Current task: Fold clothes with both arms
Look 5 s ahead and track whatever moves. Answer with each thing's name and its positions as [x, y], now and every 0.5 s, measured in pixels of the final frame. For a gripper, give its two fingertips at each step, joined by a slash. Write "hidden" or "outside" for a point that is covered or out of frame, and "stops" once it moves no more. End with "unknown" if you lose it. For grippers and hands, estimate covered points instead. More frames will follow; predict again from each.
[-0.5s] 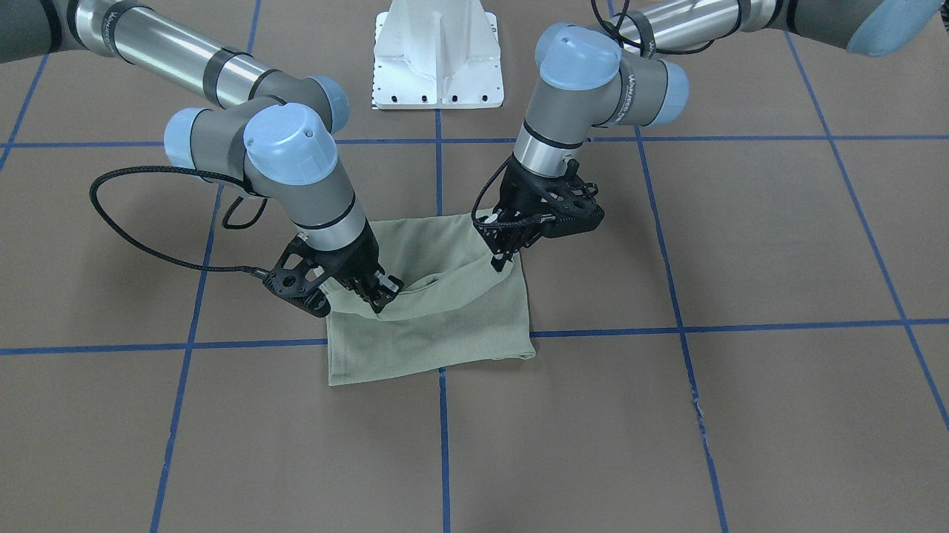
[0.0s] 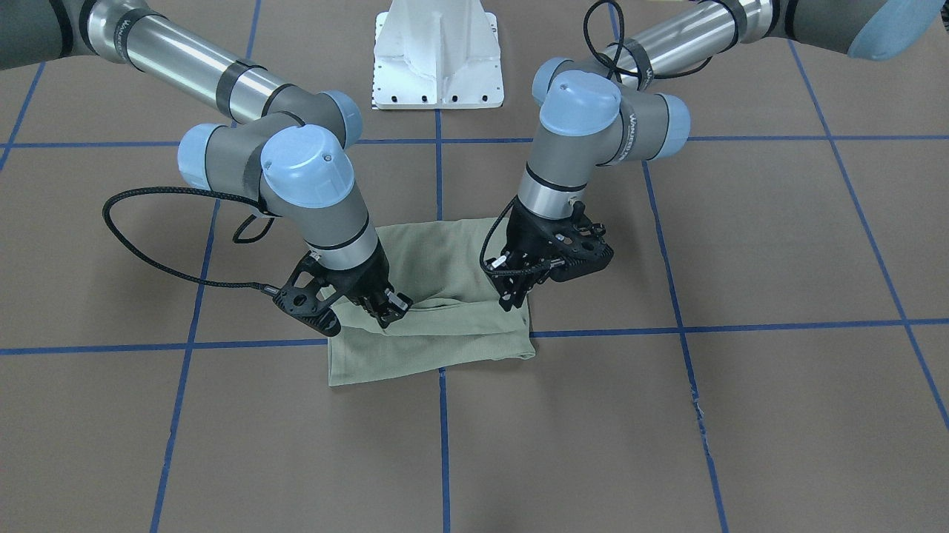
robot's left gripper: [511, 306]/[507, 308] [566, 338]/[527, 352] [651, 336]/[597, 345] [693, 333]/[639, 341] [698, 329]/[645, 336] [698, 325]/[644, 332] [729, 317]/[672, 316] [932, 303]/[858, 289] outside outside outside
robot's right gripper: [385, 323]/[382, 321] [395, 332]/[361, 316] [433, 294]/[383, 280] [445, 273]/[394, 269] [432, 318]/[378, 316] [417, 359]/[361, 356] [353, 387]/[289, 387] [115, 380]/[37, 390] outside outside outside

